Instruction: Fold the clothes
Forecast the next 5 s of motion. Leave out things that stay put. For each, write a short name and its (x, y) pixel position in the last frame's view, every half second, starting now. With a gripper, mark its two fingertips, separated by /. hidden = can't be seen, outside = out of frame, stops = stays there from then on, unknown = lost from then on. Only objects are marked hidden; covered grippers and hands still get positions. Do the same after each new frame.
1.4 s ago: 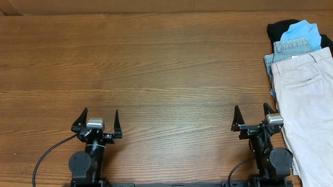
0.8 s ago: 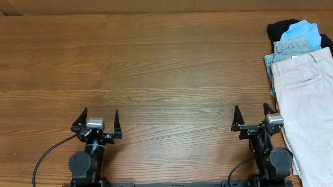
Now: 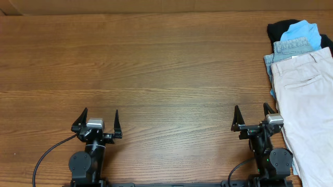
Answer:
right gripper: (236, 105)/(265, 103) (236, 105)/(265, 103) (236, 105)/(265, 103) (236, 105)/(265, 103) (236, 105)/(265, 103) (236, 105)/(265, 103) (236, 105)/(265, 103) (236, 105)/(265, 103) (237, 105)/(266, 101) (239, 109)/(268, 99) (243, 112)/(272, 95)

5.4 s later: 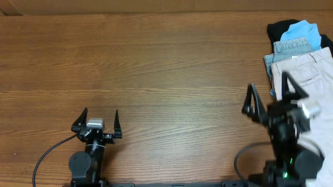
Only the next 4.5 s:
beige shorts: (310, 113) (310, 113) (310, 113) (310, 113) (310, 113) (310, 113) (310, 112) (311, 97) (268, 79) (212, 80)
right gripper: (251, 84)/(285, 72) (255, 22)/(285, 18) (267, 42)/(294, 42) (262, 61)/(287, 62) (263, 70)/(284, 71) (271, 69)/(277, 69) (274, 66)/(277, 67) (295, 40)/(298, 41) (247, 25)/(250, 25) (164, 51)/(166, 50)

